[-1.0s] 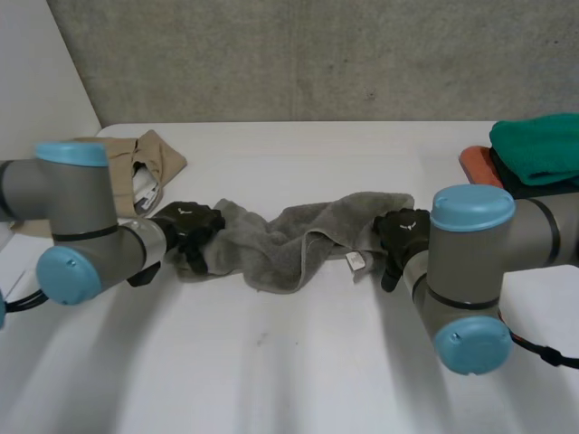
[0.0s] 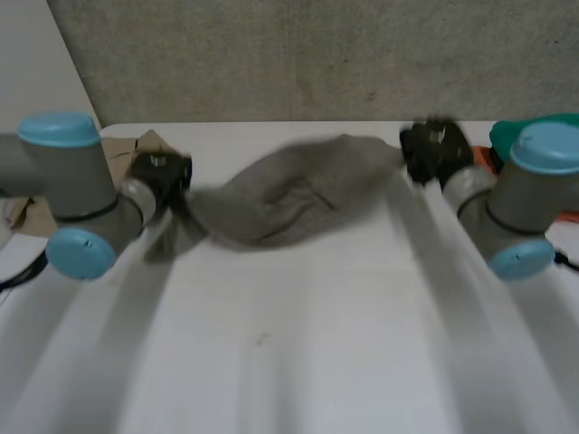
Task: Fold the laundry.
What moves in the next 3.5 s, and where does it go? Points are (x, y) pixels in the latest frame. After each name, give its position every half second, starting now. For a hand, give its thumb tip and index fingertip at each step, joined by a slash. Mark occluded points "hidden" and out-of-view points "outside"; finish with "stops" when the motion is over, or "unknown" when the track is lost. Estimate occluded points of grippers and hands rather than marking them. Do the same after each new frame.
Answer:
gray towel: (280, 194) (288, 218) (291, 213) (317, 184) (320, 128) (314, 81) (320, 222) (327, 249)
left robot hand: (182, 215)/(185, 193) (169, 275)/(182, 236) (175, 258)/(191, 238) (75, 108)/(87, 86) (127, 72)/(142, 56) (121, 108)/(137, 90) (138, 254)/(155, 240) (170, 253)/(181, 233)
right robot hand: (416, 182)/(405, 163) (433, 247)/(422, 235) (447, 241)/(438, 228) outside (520, 55)/(508, 42) (522, 89)/(509, 77) (527, 243)/(512, 232) (488, 233)/(478, 217)

